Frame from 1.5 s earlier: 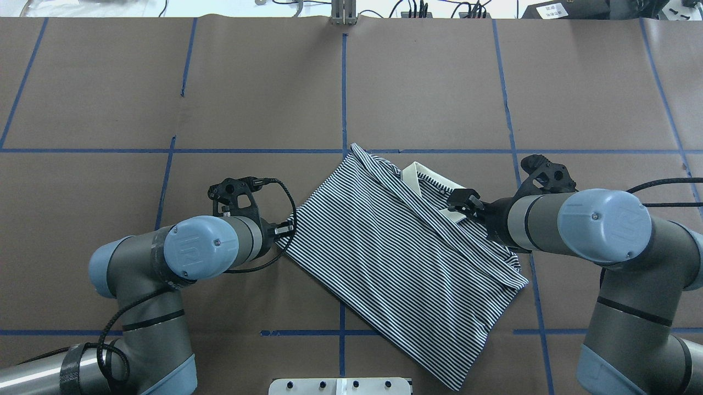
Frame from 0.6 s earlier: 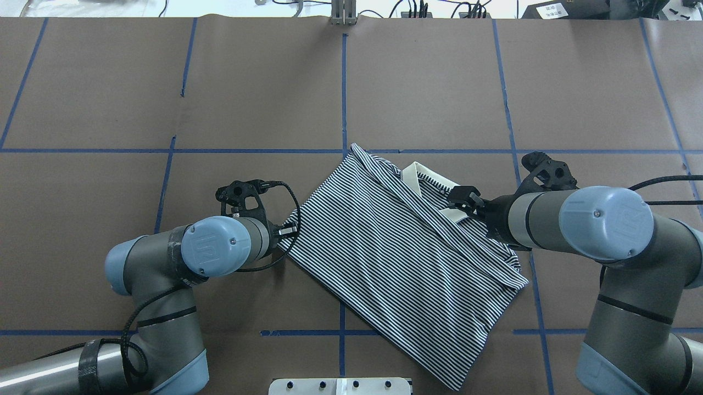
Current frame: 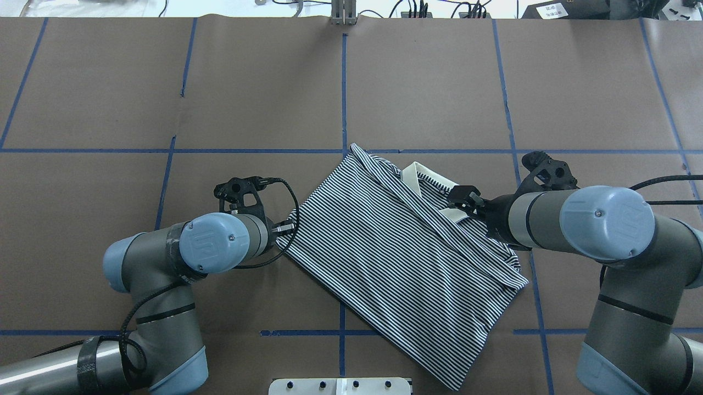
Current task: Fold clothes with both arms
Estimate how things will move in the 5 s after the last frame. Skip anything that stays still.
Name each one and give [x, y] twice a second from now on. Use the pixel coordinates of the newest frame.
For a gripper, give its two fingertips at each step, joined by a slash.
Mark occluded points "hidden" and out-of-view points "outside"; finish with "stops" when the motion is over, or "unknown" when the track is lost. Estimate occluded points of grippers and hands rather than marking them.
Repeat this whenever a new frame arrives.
striped shirt with white collar: [406, 259] [373, 232] [340, 205] [307, 179] stops
robot's left gripper: [274, 231]/[278, 230] [262, 206]/[263, 206] [247, 131]/[247, 131] [246, 74]/[248, 73] [233, 83]/[248, 80] [224, 96]/[239, 93] [226, 99]/[240, 95] stops
robot's right gripper: [451, 204]/[486, 231] [446, 200]/[481, 228] [445, 195]/[480, 223] [443, 190]/[478, 219] [410, 191]/[446, 217] [351, 223]/[394, 236] [331, 246]/[374, 247] [330, 254]/[372, 251] [337, 257]/[378, 252] [372, 256]/[413, 247] [392, 259]/[434, 248]

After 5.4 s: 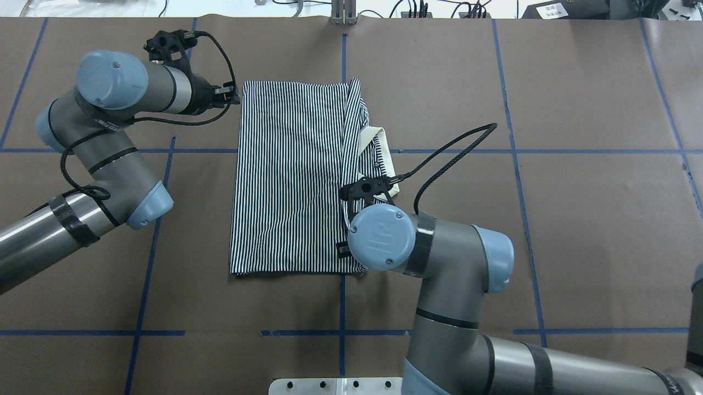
robot's right gripper: [355, 248]/[397, 238] [334, 244]/[375, 236] [345, 247]/[385, 239] [363, 242]/[402, 233] [398, 239]/[438, 227] [374, 218]/[415, 208] [339, 200]/[379, 193] [343, 197]/[382, 190] [356, 192]/[394, 185] [380, 187]/[417, 178] [364, 183]/[404, 179]

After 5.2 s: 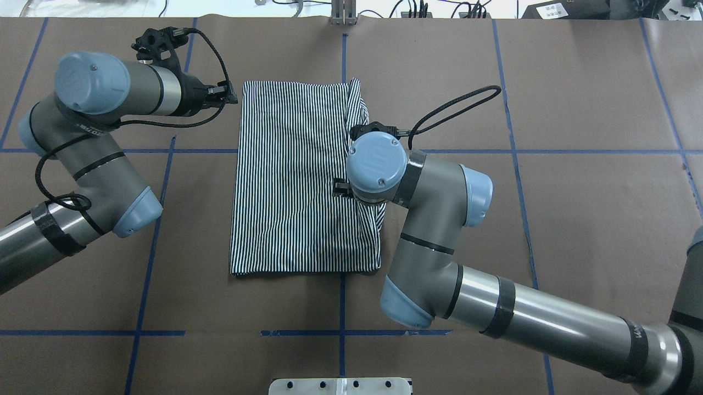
robot's left gripper: [222, 103]/[237, 99] [223, 103]/[237, 99] [223, 103]/[237, 99] [222, 103]/[237, 99] [222, 103]/[236, 100] [219, 105]/[234, 101] [225, 119]/[239, 113] [220, 205]/[236, 195] [233, 271]/[250, 260] [239, 286]/[257, 275] [246, 292]/[262, 283]
robot's right gripper: [349, 195]/[389, 197] [343, 219]/[370, 230] [345, 222]/[371, 235] [349, 234]/[377, 247] [351, 242]/[376, 255] [360, 247]/[361, 248] [364, 243]/[365, 244] [370, 245]/[372, 246] stops

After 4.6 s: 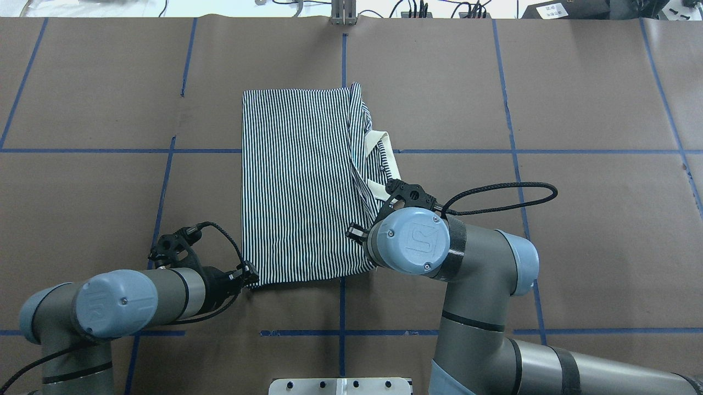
striped shirt with white collar: [313, 187] [314, 187] [314, 188] [326, 203] [339, 218] [339, 201] [339, 184] [338, 169] stops
robot's left gripper: [241, 287]/[258, 276] [246, 292]/[262, 283] [253, 287]/[255, 286] [258, 284]/[259, 284] [259, 255]/[260, 255] [254, 150]/[254, 150] [264, 133]/[264, 133] [252, 98]/[262, 95] [266, 103]/[277, 97] [300, 133]/[300, 133] [307, 137]/[307, 137]
robot's right gripper: [371, 245]/[373, 246] [371, 246]/[373, 247] [374, 246]/[376, 247] [380, 256]/[382, 257] [398, 266]/[400, 267] [387, 174]/[389, 175] [376, 133]/[378, 134] [378, 99]/[391, 106] [369, 84]/[401, 103] [383, 98]/[418, 119] [388, 101]/[422, 121]

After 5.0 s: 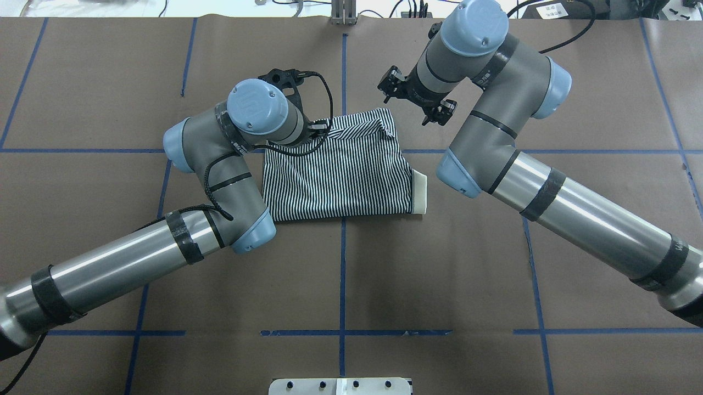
robot's left gripper: [308, 138]/[308, 138] [301, 113]/[301, 113] [290, 75]/[291, 75] [186, 52]/[186, 52] [37, 23]/[38, 23] outside outside outside outside outside outside
robot's right gripper: [387, 101]/[422, 121] [396, 106]/[430, 126] [412, 106]/[447, 126] [492, 85]/[529, 99] [624, 74]/[666, 75] outside outside stops

